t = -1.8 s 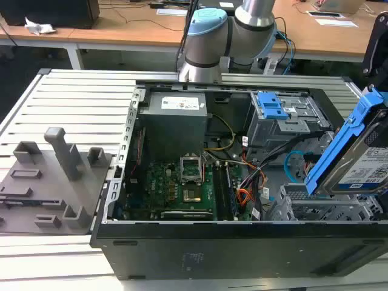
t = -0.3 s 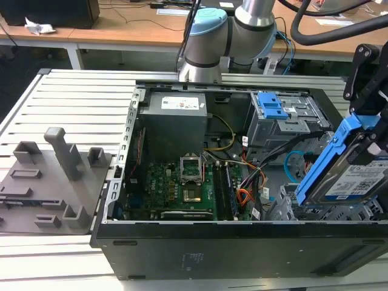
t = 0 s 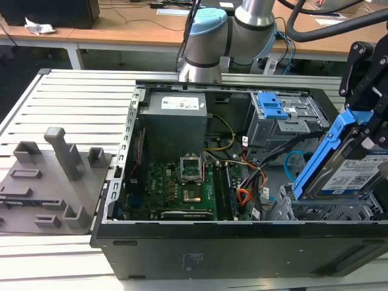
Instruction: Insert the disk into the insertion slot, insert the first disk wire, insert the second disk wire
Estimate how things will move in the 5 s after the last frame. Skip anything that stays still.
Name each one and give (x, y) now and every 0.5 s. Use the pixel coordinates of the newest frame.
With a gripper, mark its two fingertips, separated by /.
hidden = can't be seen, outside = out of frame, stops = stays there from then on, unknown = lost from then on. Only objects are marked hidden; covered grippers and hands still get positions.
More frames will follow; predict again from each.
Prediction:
hard disk in blue caddy: (356, 156) (353, 153) (350, 154) (346, 158) (344, 160) (342, 163) (339, 166) (334, 171) (328, 181) (320, 192) (312, 204)
gripper: (340, 137)/(351, 154) (335, 134)/(346, 150) (331, 137)/(341, 153) (330, 139)/(339, 155) (328, 142)/(336, 158) (326, 144)/(335, 160) (324, 147)/(333, 163) (320, 153)/(328, 169) (318, 157)/(325, 173) stops

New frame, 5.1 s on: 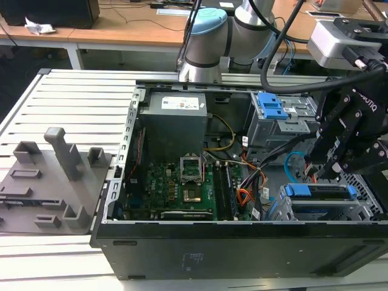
gripper: (317, 155)/(327, 175) (317, 156)/(326, 174) (320, 163)/(322, 167) (321, 165)/(321, 165) (321, 165)/(322, 165) (325, 166)/(325, 166) (321, 172)/(322, 173) (325, 176)/(326, 177) (332, 178)/(332, 178) stops

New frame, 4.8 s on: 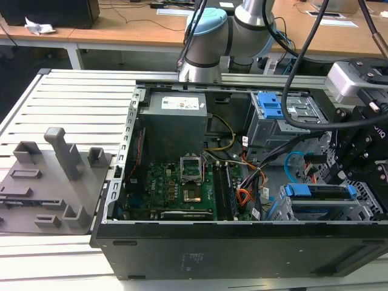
gripper: (332, 179)/(333, 180) (332, 179)/(333, 180) (332, 179)/(332, 180) (340, 179)/(340, 179) (345, 177)/(345, 177) (350, 171)/(350, 171) (351, 170)/(351, 170) (351, 170)/(351, 170) (347, 163)/(356, 178) (346, 161)/(354, 176) (343, 157)/(351, 171)

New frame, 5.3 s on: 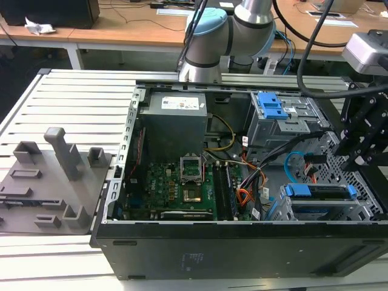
gripper: (341, 153)/(349, 167) (337, 147)/(345, 161) (335, 145)/(343, 158) (335, 145)/(343, 158) (335, 146)/(342, 159) (334, 147)/(341, 160) (333, 148)/(340, 161) (329, 145)/(335, 158) (322, 146)/(329, 158) (319, 151)/(326, 163) (319, 152)/(325, 164)

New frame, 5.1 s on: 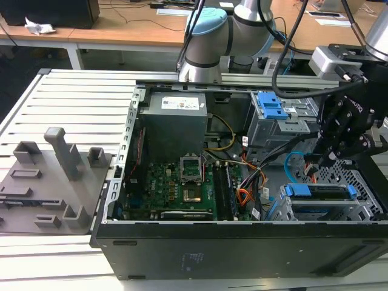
disk power wire with black connector: (313, 165) (313, 166) (312, 166) (312, 166) (313, 167) (314, 169) (315, 170) (316, 171) (317, 173) (319, 175) (321, 177)
gripper: (319, 152)/(325, 164) (321, 156)/(323, 159) (321, 156)/(323, 159) (321, 156)/(323, 159) (324, 156)/(326, 159) (325, 157)/(326, 160) (327, 160)/(328, 163) (328, 163)/(330, 167) (329, 166)/(331, 169) stops

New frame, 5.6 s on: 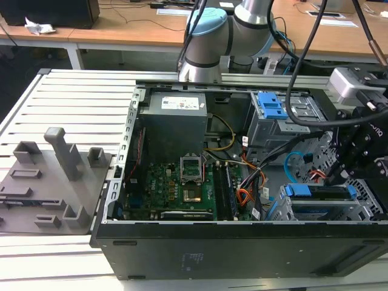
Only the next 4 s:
gripper: (334, 176)/(336, 179) (336, 177)/(338, 181) (337, 178)/(339, 181) (337, 180)/(339, 183) (336, 181)/(338, 185) (336, 183)/(338, 186) (335, 183)/(337, 187) (335, 182)/(338, 188) (339, 177)/(343, 184)

